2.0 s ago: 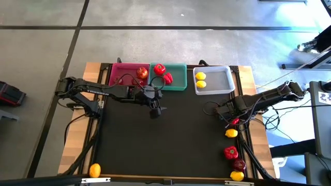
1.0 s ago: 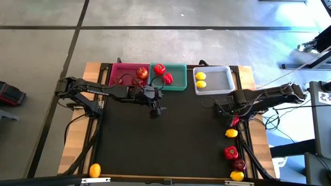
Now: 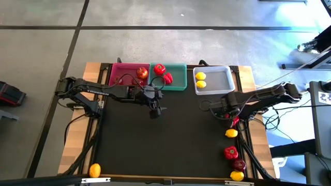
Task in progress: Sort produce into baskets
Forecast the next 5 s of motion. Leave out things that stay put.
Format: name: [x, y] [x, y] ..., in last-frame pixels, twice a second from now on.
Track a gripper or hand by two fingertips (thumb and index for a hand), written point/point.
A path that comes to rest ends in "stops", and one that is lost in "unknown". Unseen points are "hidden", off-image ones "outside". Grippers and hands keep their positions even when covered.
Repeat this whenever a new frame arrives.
red bell pepper: [232, 119] [232, 119] [232, 118] [231, 118] [222, 116] [197, 114] [190, 116] [182, 118] stops
left gripper: [167, 108]/[164, 95] [167, 108]/[164, 95] [167, 108]/[164, 95] [167, 108]/[164, 95] [167, 109]/[164, 96] [170, 113]/[168, 100] [175, 116]/[174, 104] [180, 120]/[179, 107] [180, 120]/[179, 108] [176, 120]/[176, 108] [173, 119]/[173, 107]
right gripper: [231, 126]/[231, 113] [231, 125]/[231, 114] [231, 124]/[231, 113] [230, 123]/[229, 112] [220, 121]/[220, 111] [196, 119]/[196, 109] [188, 121]/[188, 111] [180, 122]/[180, 113] stops

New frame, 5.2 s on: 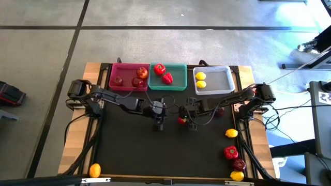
red bell pepper: [183, 119] [179, 96] [179, 74] [179, 72] [180, 73] [179, 74] [176, 72] [174, 71] stops
left gripper: [171, 118]/[171, 107] [163, 115]/[162, 112] [162, 115]/[161, 113] [162, 115]/[161, 113] [162, 115]/[161, 113] [162, 115]/[161, 113] [162, 115]/[160, 112] [160, 119]/[159, 112] [158, 124]/[157, 116] [151, 134]/[152, 124] [145, 147]/[147, 137]
right gripper: [182, 123]/[180, 114] [178, 100]/[178, 91] [177, 79]/[179, 69] [177, 76]/[180, 66] [177, 78]/[180, 68] [178, 79]/[180, 68] [176, 82]/[179, 69] [175, 94]/[177, 82] [176, 116]/[176, 105] [177, 125]/[175, 113] [176, 124]/[175, 113]
human hand: outside outside [203, 185]/[204, 181] [202, 183]/[203, 175] [201, 181]/[202, 172] [201, 181]/[203, 171] [202, 181]/[204, 171] outside outside outside outside

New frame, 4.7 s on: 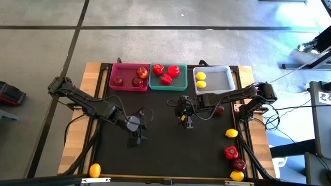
left gripper: [148, 139]/[148, 129] [144, 152]/[146, 142] [134, 160]/[141, 151] [114, 166]/[124, 161] [97, 174]/[109, 169] [90, 174]/[103, 169] [89, 173]/[102, 169] [89, 173]/[102, 170] [90, 173]/[101, 170] [90, 173]/[100, 170] [102, 164]/[110, 160]

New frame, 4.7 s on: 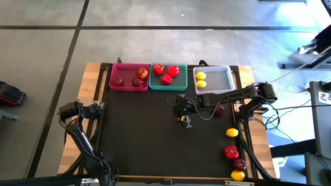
orange-yellow lemon: hidden hidden hidden [146, 126] [158, 119] [166, 113] [174, 105] [182, 96] [190, 87] [198, 84] [203, 83]
left gripper: [90, 173]/[100, 169] [109, 159]/[117, 153] [128, 144]/[134, 137] [146, 131]/[150, 123] [160, 124]/[161, 115] [167, 118]/[167, 108] [167, 117]/[166, 107] [166, 118]/[165, 107] stops
right gripper: [175, 123]/[174, 112] [177, 124]/[175, 113] [179, 125]/[177, 114] [179, 126]/[176, 114] [173, 127]/[170, 115] [168, 121]/[165, 109] [173, 111]/[172, 100] [181, 102]/[180, 91] [188, 92]/[189, 83] [195, 89]/[197, 80] [201, 87]/[204, 78]

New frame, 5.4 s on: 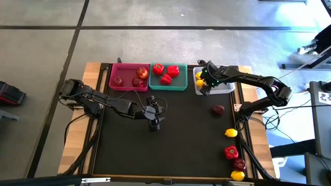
dark red apple: [218, 111] [218, 111] [218, 111] [218, 111] [218, 111] [218, 111] [218, 111] hidden hidden hidden [178, 117]
left gripper: [165, 118]/[163, 107] [165, 118]/[163, 107] [165, 118]/[163, 107] [165, 117]/[163, 107] [165, 117]/[163, 107] [165, 117]/[163, 107] [165, 117]/[163, 107] [165, 117]/[163, 107] [165, 117]/[163, 107] [166, 118]/[164, 107] [171, 119]/[170, 108]
right gripper: [202, 88]/[204, 79] [202, 89]/[206, 78] [205, 99]/[207, 87] [208, 108]/[209, 96] [213, 113]/[213, 102] [215, 115]/[215, 103] [215, 116]/[215, 104] [214, 114]/[214, 103] [212, 113]/[212, 103] [202, 113]/[202, 103] [186, 120]/[184, 109]

